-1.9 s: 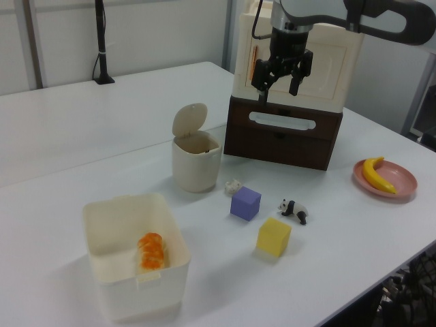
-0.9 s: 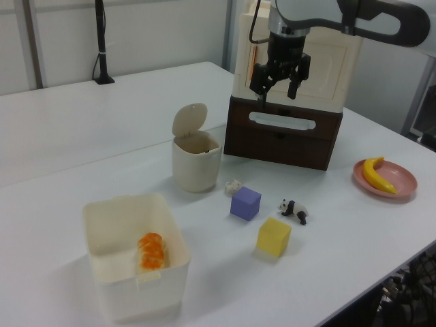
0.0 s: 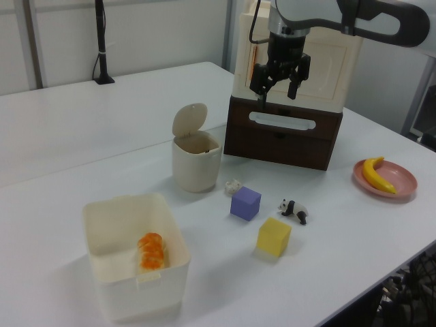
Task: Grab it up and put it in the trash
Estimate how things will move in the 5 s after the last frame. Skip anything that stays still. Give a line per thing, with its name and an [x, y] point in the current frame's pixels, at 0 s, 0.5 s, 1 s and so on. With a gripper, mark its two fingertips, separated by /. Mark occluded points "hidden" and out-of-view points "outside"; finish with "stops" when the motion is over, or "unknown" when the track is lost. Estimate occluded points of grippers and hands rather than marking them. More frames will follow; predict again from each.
gripper: [290, 98]/[262, 107] [288, 97]/[259, 105] [287, 97]/[259, 105] [287, 97]/[259, 106] [285, 97]/[261, 109] [283, 97]/[266, 111] [282, 100]/[267, 114] [280, 101]/[267, 116] [269, 110]/[258, 128] [257, 132]/[250, 150] [252, 150]/[247, 168]

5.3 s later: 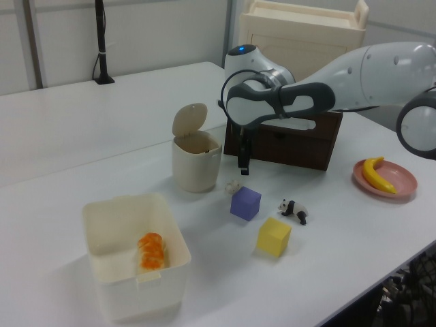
white crumpled paper ball: [233, 187] [233, 187] [233, 187] [233, 187] [233, 187] [233, 187] [233, 187] [233, 187] [233, 186] [233, 184] [234, 176]
gripper: [249, 155]/[245, 174] [249, 161]/[245, 180] [248, 161]/[245, 180] [246, 163]/[243, 183] [245, 165]/[242, 185] [233, 170]/[231, 190] [236, 174]/[235, 194] [237, 178]/[237, 195] [238, 185]/[238, 191] [237, 188]/[236, 189] [236, 182]/[236, 184]

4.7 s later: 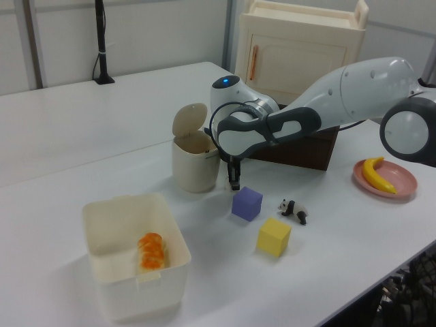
white crumpled paper ball: [233, 184] [235, 168] [245, 143] [246, 126] [229, 124] [215, 131] [207, 135] hidden hidden hidden hidden
gripper: [236, 188]/[236, 189] [239, 172]/[239, 173] [254, 141]/[254, 143] [251, 130]/[251, 131] [233, 125]/[233, 127] [220, 136]/[219, 137] [208, 140]/[208, 141] [207, 137]/[204, 145] [211, 126]/[202, 146] [236, 104]/[223, 122] [286, 99]/[262, 114]

